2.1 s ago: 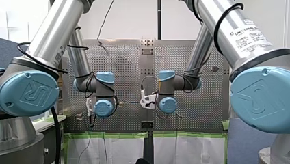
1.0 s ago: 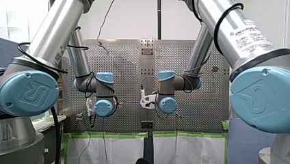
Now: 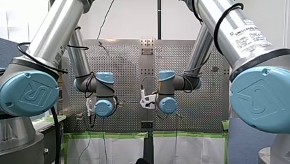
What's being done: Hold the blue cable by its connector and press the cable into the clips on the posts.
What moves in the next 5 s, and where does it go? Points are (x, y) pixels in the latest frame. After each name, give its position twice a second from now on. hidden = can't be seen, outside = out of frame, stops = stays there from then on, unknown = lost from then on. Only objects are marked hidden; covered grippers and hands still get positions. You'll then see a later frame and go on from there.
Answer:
robot's right gripper: (154, 97) (154, 97) (154, 97) (154, 97) (154, 97) (154, 97) (154, 97) (154, 97) (150, 101) (150, 114) (154, 111)

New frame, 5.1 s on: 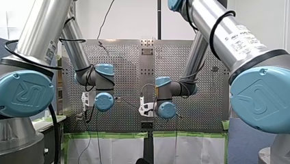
blue cable: (99, 128) (101, 121) (102, 115) (103, 110) (101, 106) (99, 102) (96, 102) (92, 102) (92, 100) stops
robot's left gripper: (110, 96) (110, 86) (111, 73) (108, 66) (105, 61) (103, 53) (99, 53) (94, 48) (93, 44) (91, 43) (87, 43)
robot's right gripper: (153, 109) (148, 93) (147, 75) (148, 59) (146, 47) (146, 50) (144, 46) (140, 46) (139, 42) stops

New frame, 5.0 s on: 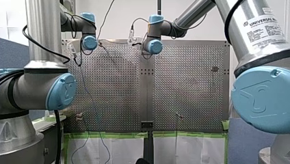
blue cable: (92, 98) (87, 98) (90, 98) (97, 98) (98, 98) (97, 98) (98, 98) stops
robot's left gripper: (87, 43) (85, 45) (87, 47) (89, 47) (90, 47) (89, 47) (88, 48) (90, 50) (88, 49) (91, 52) (91, 44)
robot's right gripper: (137, 42) (138, 44) (140, 45) (143, 48) (147, 46) stops

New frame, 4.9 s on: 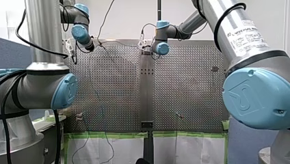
blue cable: (99, 97) (104, 96) (105, 96) (104, 96) (104, 96) (105, 96) stops
robot's left gripper: (91, 47) (96, 40) (99, 42) (99, 43) (99, 42) (98, 42) (97, 39) (105, 43) (108, 43) (112, 44) (112, 44)
robot's right gripper: (147, 45) (147, 46) (147, 46) (147, 47) (147, 48) (147, 48) (147, 50) stops

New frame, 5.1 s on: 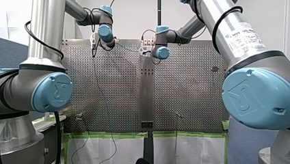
blue cable: (105, 98) (104, 98) (103, 99) (101, 101) (97, 101) (92, 101) (91, 93) (96, 90) (99, 89) (102, 88) (106, 88)
robot's left gripper: (112, 44) (113, 43) (113, 47) (116, 56) (118, 65) (122, 77) (124, 83) (130, 94) (139, 99) (146, 102) (152, 110)
robot's right gripper: (147, 51) (148, 51) (149, 54) (151, 64) (153, 71) (156, 77) (160, 89) (165, 107) (173, 118) (181, 118) (192, 119)

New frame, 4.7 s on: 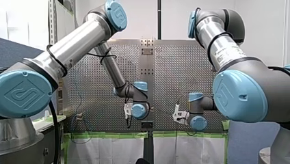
blue cable: (104, 88) (107, 89) (111, 89) (113, 89) (115, 90) (115, 89) (115, 89) (116, 88) stops
robot's left gripper: (147, 106) (155, 113) (159, 122) (161, 128) (163, 124) (162, 121) (162, 119) (162, 117) (161, 122) (162, 115) (161, 113)
robot's right gripper: (185, 116) (196, 121) (200, 119) (203, 123) (208, 122) (210, 119) (210, 117) (209, 115) (209, 113) (210, 111) (209, 115)

